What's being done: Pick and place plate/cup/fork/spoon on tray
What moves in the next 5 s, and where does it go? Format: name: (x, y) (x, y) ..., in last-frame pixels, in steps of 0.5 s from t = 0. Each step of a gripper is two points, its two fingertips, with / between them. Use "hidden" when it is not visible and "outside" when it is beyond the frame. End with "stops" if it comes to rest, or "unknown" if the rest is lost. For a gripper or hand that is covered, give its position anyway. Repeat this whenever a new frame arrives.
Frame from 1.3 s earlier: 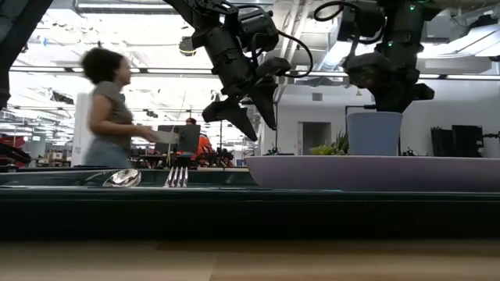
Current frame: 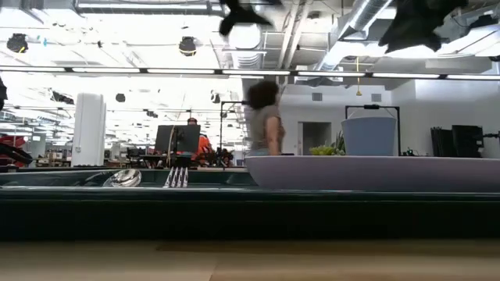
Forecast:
robot's left gripper: (275, 31)/(284, 15) outside (165, 29)/(165, 11) (140, 74)/(140, 57) (136, 83)/(138, 68) stops
robot's right gripper: (378, 51)/(383, 59) outside/(433, 9) (400, 31)/(398, 42) (388, 63)/(386, 74) (383, 76)/(382, 86) stops

